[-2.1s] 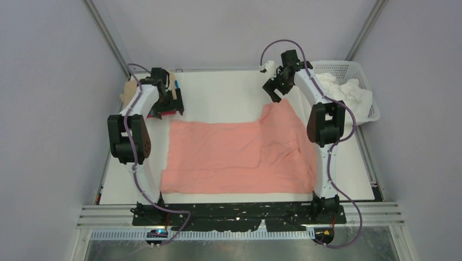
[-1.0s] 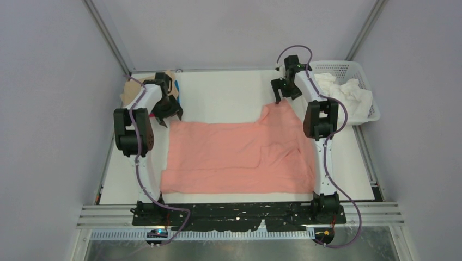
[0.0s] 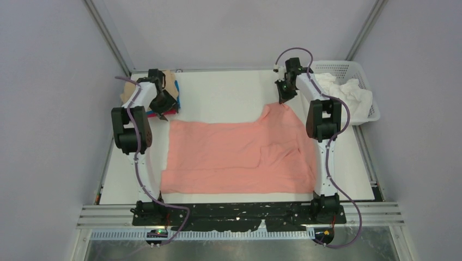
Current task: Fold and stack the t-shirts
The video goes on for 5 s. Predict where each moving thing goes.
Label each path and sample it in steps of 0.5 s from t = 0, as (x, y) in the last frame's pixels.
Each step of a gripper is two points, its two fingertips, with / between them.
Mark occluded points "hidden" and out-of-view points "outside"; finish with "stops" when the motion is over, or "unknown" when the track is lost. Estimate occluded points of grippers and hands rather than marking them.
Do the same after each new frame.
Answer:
salmon pink t-shirt: (244, 154) (244, 154) (244, 154) (244, 154) (244, 154) (245, 154) (245, 154) (245, 154) (245, 152) (250, 147) (254, 144)
robot's left gripper: (169, 119)/(177, 112) (173, 126)/(180, 115) (177, 120)/(180, 116) (178, 123)/(181, 119) (181, 120)/(185, 114) (185, 127)/(188, 121) (182, 134)/(188, 121) (184, 133)/(191, 117) (185, 129)/(191, 116) (187, 130)/(193, 117) (186, 125)/(194, 111)
robot's right gripper: (280, 103)/(281, 103) (280, 105)/(281, 105) (280, 105)/(281, 105) (281, 104)/(282, 104) (279, 103)/(280, 103) (280, 100)/(281, 100) (278, 97)/(279, 97) (278, 97)/(279, 97) (278, 97)/(278, 97) (287, 96)/(288, 96) (305, 90)/(306, 90)

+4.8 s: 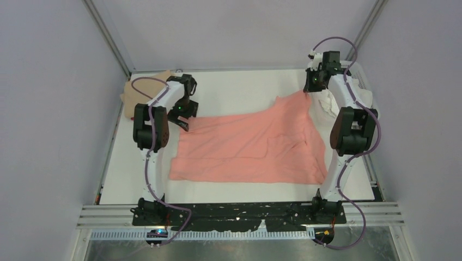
robot's left gripper: (187, 130)/(194, 117) (185, 116)/(192, 102) (187, 123)/(193, 111) (188, 121)/(192, 112) (188, 114)/(192, 105) (187, 118)/(191, 107) (186, 119)/(191, 107) (187, 116)/(200, 106) (174, 108)/(190, 106) (182, 113)/(196, 108) (190, 111)/(201, 106)
robot's right gripper: (304, 91)/(305, 91) (298, 88)/(299, 88) (295, 88)/(296, 88) stops

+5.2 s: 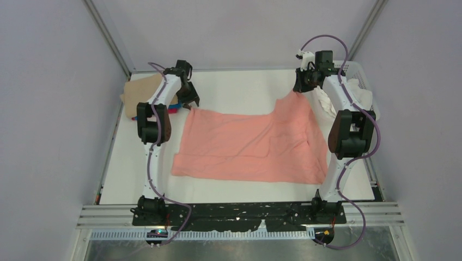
salmon pink t-shirt: (255, 143) (255, 143) (255, 144) (255, 146) (253, 151) (253, 154) stops
robot's left gripper: (191, 108)/(198, 105) (193, 107)/(193, 107) (194, 109)/(194, 108) (193, 117)/(194, 117) (187, 128)/(188, 128) (177, 133)/(178, 132) (176, 136)/(176, 136) (177, 147)/(178, 147) (173, 152)/(174, 151) (164, 151)/(180, 138) (191, 151)/(207, 143)
robot's right gripper: (294, 90)/(294, 90) (294, 90)/(294, 90) (293, 99)/(294, 99) (297, 107)/(298, 107) (298, 120)/(299, 120) (309, 125)/(310, 125) (313, 126)/(314, 126) (314, 138)/(315, 138) (310, 151)/(312, 151) (296, 140)/(315, 148) (278, 134)/(296, 138)

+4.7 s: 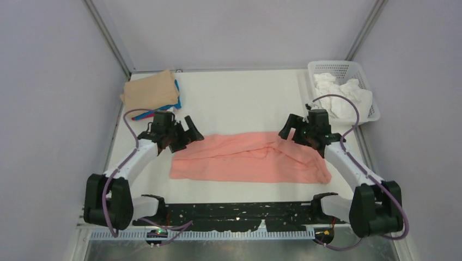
salmon pink t-shirt: (250, 157) (250, 157) (250, 157) (250, 157) (250, 155) (245, 148) (232, 138) (227, 135) stops
robot's left gripper: (186, 146)/(202, 137) (191, 150)/(207, 142) (189, 150)/(205, 142) (187, 150)/(204, 142) (186, 154)/(203, 146) (185, 164)/(202, 156) (206, 179)/(222, 172) (230, 182)/(248, 178) (205, 181)/(225, 179) (193, 189)/(212, 189) (203, 193)/(205, 192)
robot's right gripper: (280, 134)/(297, 139) (278, 134)/(296, 138) (273, 146)/(290, 148) (263, 174)/(279, 171) (277, 165)/(295, 173) (270, 138)/(288, 145) (244, 102)/(260, 105) (220, 92)/(234, 93) (242, 79)/(261, 79) (257, 156)/(278, 154) (252, 192)/(267, 186)

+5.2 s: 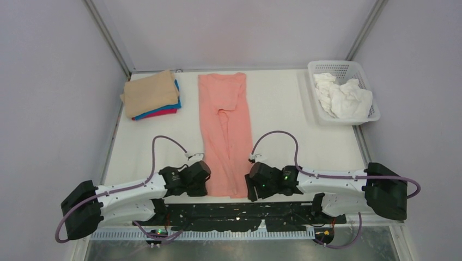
salmon pink t-shirt: (227, 135) (226, 135) (225, 129) (225, 117) (225, 112) stops
robot's left gripper: (205, 192)/(206, 192) (206, 194)/(207, 194) (208, 180)/(208, 180) (201, 139)/(201, 139) (204, 117)/(205, 117) (205, 110)/(205, 110) (193, 119)/(211, 112) (213, 137)/(229, 131) (210, 146)/(227, 140) (199, 150)/(214, 146) (204, 150)/(208, 148)
robot's right gripper: (248, 198)/(261, 193) (250, 201)/(251, 201) (244, 184)/(245, 183) (242, 135)/(243, 135) (242, 115)/(243, 114) (240, 112)/(241, 112) (233, 110)/(249, 110) (239, 132)/(255, 135) (240, 140)/(252, 144) (244, 146)/(252, 148) (247, 146)/(251, 147)

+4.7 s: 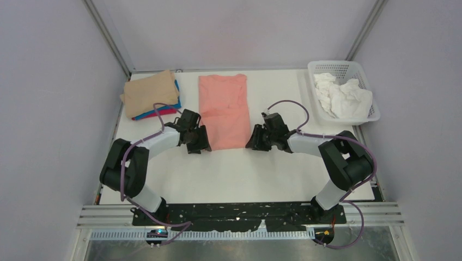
salmon pink t-shirt: (224, 112) (224, 112) (225, 132) (230, 144) (231, 136) stops
robot's left gripper: (201, 152)/(210, 149) (207, 148)/(208, 148) (203, 170)/(204, 170) (203, 174)/(203, 174) (202, 134)/(203, 134) (208, 114)/(209, 114) (211, 107)/(212, 107) (201, 108)/(219, 104) (214, 126)/(231, 122) (208, 142)/(225, 138) (196, 132)/(216, 128)
robot's right gripper: (246, 147)/(252, 148) (248, 146)/(250, 147) (248, 168)/(249, 168) (255, 182)/(256, 181) (262, 142)/(263, 142) (263, 123)/(263, 123) (258, 115)/(259, 116) (253, 105)/(267, 110) (243, 108)/(255, 113) (240, 110)/(253, 116) (256, 100)/(273, 101)

